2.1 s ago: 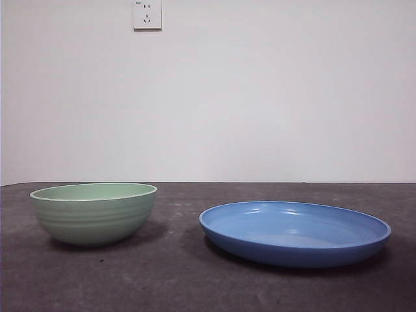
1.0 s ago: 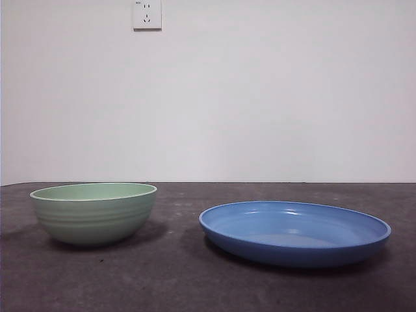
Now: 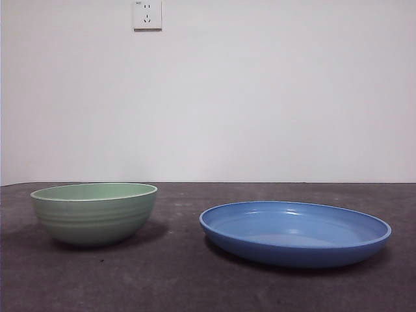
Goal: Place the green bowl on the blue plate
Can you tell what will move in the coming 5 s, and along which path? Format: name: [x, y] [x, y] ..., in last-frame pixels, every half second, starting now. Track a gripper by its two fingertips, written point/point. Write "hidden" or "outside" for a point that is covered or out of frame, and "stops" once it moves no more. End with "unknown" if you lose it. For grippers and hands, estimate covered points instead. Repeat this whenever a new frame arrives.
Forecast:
green bowl: [94, 214] [94, 214] [94, 214] [94, 214] [94, 214] [94, 214] [94, 214] [93, 214] [86, 208] [126, 161] [204, 138]
left gripper: outside outside [5, 20]/[9, 16] [12, 41]/[17, 37] [37, 84]/[55, 78] [11, 180]/[74, 153] [25, 223]/[85, 203] [37, 213]/[59, 206] [30, 205]/[50, 203] [72, 150]/[89, 150] [152, 132]/[166, 129]

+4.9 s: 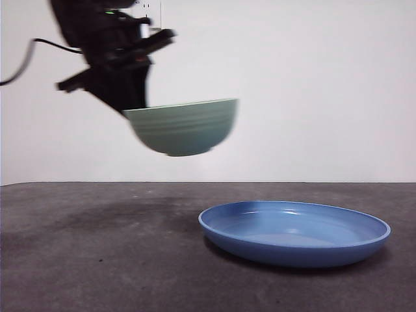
green bowl: [181, 127] [261, 166] [286, 207] [286, 212] stops
left gripper: [130, 121]/[144, 118] [207, 159]/[220, 155] [230, 194]/[241, 192] [229, 194]/[249, 194] [204, 161]/[264, 144] outside outside outside outside outside outside
right gripper: outside outside outside outside outside outside outside outside outside [386, 72]/[415, 105] [366, 142]/[413, 177]

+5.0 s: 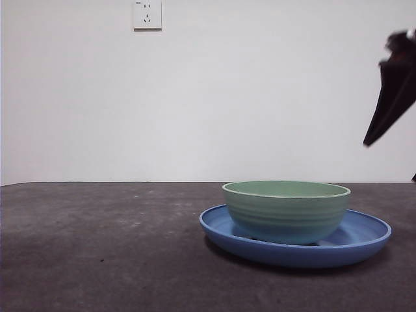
green bowl: [286, 212] [286, 212] [285, 203] [252, 181] [187, 173] [183, 209] stops
blue plate: [295, 234] [295, 234] [293, 224] [259, 201] [191, 194] [187, 231] stops
right gripper: [365, 145]/[413, 180] [356, 202]/[389, 226] [352, 216]/[368, 226] [325, 198]/[331, 201] [263, 190]/[268, 192] [259, 212]/[269, 217] [268, 137]/[305, 160] [314, 28]/[376, 72] outside outside outside

